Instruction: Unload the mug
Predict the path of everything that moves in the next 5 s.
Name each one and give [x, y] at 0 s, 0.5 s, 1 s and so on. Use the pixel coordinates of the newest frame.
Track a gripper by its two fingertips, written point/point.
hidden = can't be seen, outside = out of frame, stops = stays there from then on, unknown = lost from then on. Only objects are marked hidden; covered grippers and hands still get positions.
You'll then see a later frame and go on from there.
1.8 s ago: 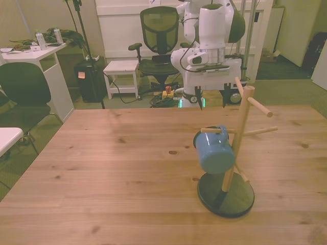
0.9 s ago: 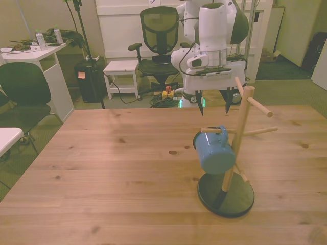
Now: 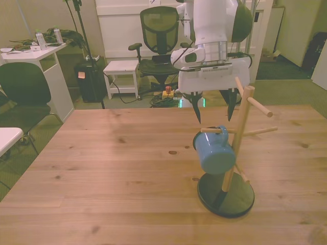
blue mug: [214, 150] [214, 150] [214, 150] [214, 150] [214, 149] [214, 150] [214, 149] [214, 148] [213, 148] [213, 146] [215, 144]
gripper: [201, 120]/[228, 118] [190, 125]/[218, 126] [188, 127]/[216, 127] [185, 129]/[214, 129] [187, 135]/[218, 133] [186, 142]/[217, 138] [184, 146]/[216, 142] [184, 151]/[216, 146] [189, 151]/[214, 147] [196, 150]/[207, 148] [199, 149]/[200, 149]

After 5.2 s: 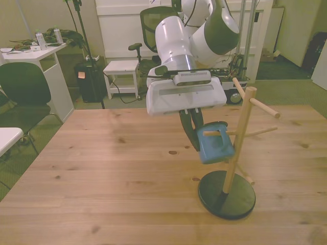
blue mug: [215, 142] [206, 134] [190, 128] [171, 127] [183, 120] [207, 120] [224, 120] [224, 119] [222, 129] [220, 139] [220, 139]
gripper: [199, 147]/[199, 147] [191, 137]/[191, 137] [174, 131]/[174, 131] [156, 129]/[156, 129] [168, 122]/[168, 122] [199, 123]/[199, 123] [216, 124]/[216, 124] [216, 123]/[216, 123] [212, 134]/[212, 134] [211, 142]/[211, 142] [210, 143]/[210, 143]

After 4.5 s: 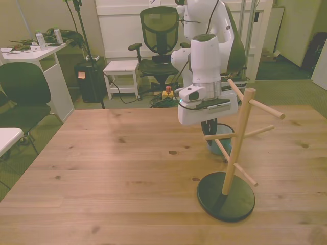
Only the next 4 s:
gripper: [211, 142]/[211, 142] [210, 143]/[210, 143] [207, 144]/[213, 142] [202, 145]/[217, 141] [199, 145]/[220, 140] [203, 127]/[224, 122] [202, 113]/[221, 107] [196, 109]/[217, 106] [204, 105]/[225, 101]

